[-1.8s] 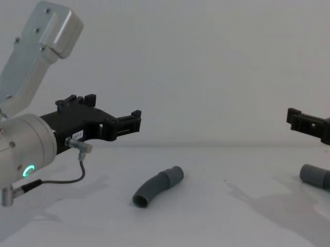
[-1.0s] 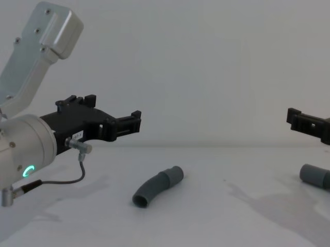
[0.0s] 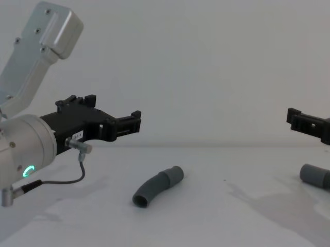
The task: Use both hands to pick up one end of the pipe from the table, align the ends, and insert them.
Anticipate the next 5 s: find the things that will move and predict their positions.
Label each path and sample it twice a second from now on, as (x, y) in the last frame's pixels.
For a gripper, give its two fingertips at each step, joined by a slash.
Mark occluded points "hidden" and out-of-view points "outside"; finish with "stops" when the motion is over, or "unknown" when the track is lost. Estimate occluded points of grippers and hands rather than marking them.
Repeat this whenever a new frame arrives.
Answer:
robot's left gripper: (96, 99)/(139, 116) (96, 99)/(139, 116) (96, 99)/(139, 116) (96, 99)/(139, 116) (95, 100)/(138, 118) (106, 115)/(146, 134) (125, 128)/(162, 149) (135, 143)/(170, 163) (145, 155)/(180, 171) (152, 162)/(187, 178) (160, 167)/(194, 182)

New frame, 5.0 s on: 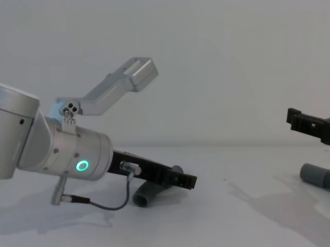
gray hose with white connector: (159, 184) (161, 185) (163, 186) (168, 187) stops
robot's left gripper: (160, 167)/(194, 182) (164, 173)/(198, 187) (169, 176)/(196, 187) (175, 179)/(189, 184) stops
robot's right gripper: (290, 110)/outside (290, 110)/outside (290, 110)/outside (290, 110)/outside (293, 113)/outside (309, 132)/outside (316, 156)/outside (317, 172)/outside (317, 181)/outside (317, 184)/outside (321, 184)/outside

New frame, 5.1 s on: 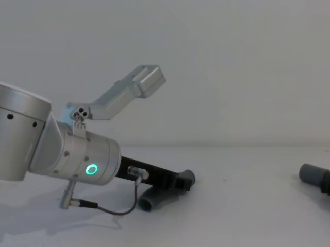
gray hose with white connector: (168, 188) (168, 185) (168, 183) (167, 179) (167, 173) (166, 167) (167, 165) (177, 165) (191, 170) (202, 173) (213, 166)
gray hose with socket end: (323, 178) (322, 176) (320, 174) (318, 168) (318, 156) (318, 144) (321, 155) (324, 165) (326, 169) stops
robot's left gripper: (176, 179)/(189, 184) (176, 179)/(189, 184) (175, 179)/(188, 184) (174, 166)/(187, 172) (177, 159)/(189, 166) (179, 159)/(189, 168) (179, 158)/(189, 167) (189, 158)/(198, 167) (208, 163)/(214, 175) (219, 170)/(223, 183) (230, 161)/(233, 176)
robot's right gripper: (323, 184)/outside outside outside (325, 167)/outside (327, 151)/outside outside outside outside outside outside outside

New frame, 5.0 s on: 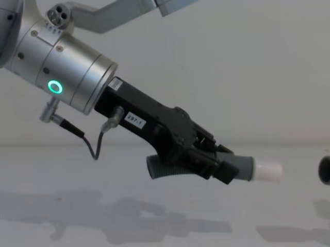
gray hose with white connector: (213, 166) (228, 157) (239, 155) (250, 156) (253, 156) (254, 156) (252, 159) (251, 160) stops
robot's left gripper: (230, 161)/(233, 176) (245, 152)/(248, 166) (257, 149)/(260, 163) (266, 151)/(270, 164) (270, 151)/(273, 165) (271, 151)/(275, 164) (269, 154)/(273, 168) (268, 156)/(271, 169) stops

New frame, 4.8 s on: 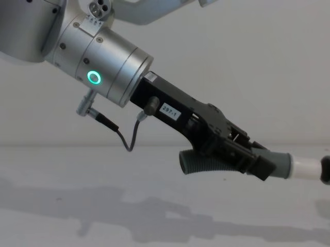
gray hose with white connector: (250, 162) (252, 162) (253, 162) (254, 165) (255, 165) (251, 165) (243, 165) (241, 165) stops
gray hose with socket end: (327, 170) (327, 170) (327, 170) (328, 170) (328, 170) (327, 170) (327, 171) (326, 173) (325, 176) stops
robot's left gripper: (266, 158)/(270, 170) (270, 157)/(274, 170) (268, 158)/(273, 171) (270, 160)/(274, 172) (273, 160)/(277, 173) (267, 160)/(271, 173) (260, 161)/(264, 174) (258, 161)/(262, 174) stops

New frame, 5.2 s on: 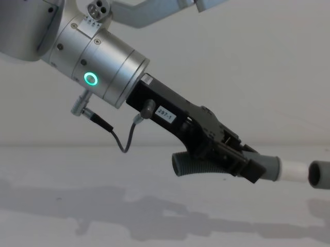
gray hose with white connector: (240, 165) (240, 165) (240, 165) (240, 165) (239, 165) (238, 166) (240, 164) (242, 162) (242, 160) stops
robot's left gripper: (257, 161)/(261, 174) (257, 161)/(261, 174) (257, 161)/(261, 174) (257, 161)/(260, 174) (256, 161)/(260, 174) (256, 161)/(260, 174) (259, 158)/(263, 171) (262, 154)/(266, 167) (263, 151)/(267, 165) stops

